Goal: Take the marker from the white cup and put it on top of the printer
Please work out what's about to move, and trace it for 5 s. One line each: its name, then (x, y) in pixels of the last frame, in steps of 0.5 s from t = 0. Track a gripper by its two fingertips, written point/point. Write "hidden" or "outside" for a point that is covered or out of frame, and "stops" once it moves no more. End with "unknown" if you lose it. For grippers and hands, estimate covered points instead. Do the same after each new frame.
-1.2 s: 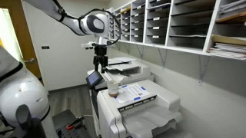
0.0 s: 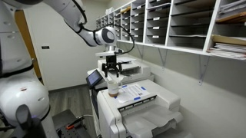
gripper: (118, 77)/(107, 77) (118, 80)/(107, 80) (116, 82)/(110, 81) (116, 84)/(111, 84) (114, 84)/(113, 84) (113, 80)/(113, 80) (116, 79)/(111, 79) (119, 80)/(113, 81) (116, 82)/(112, 82) (116, 84)/(112, 84) (117, 85)/(115, 85)

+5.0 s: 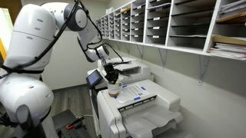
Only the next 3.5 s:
yellow marker: (114, 87) (113, 81) (117, 78) (122, 78) (128, 84) (131, 88) (132, 91) (132, 91)
gripper: (117, 85)/(115, 85) (115, 79)/(114, 80) (116, 74)/(114, 74) (126, 78)/(123, 78) (132, 84)/(129, 83) (134, 86)/(130, 85) (136, 85)/(126, 84) (132, 83)/(121, 82)

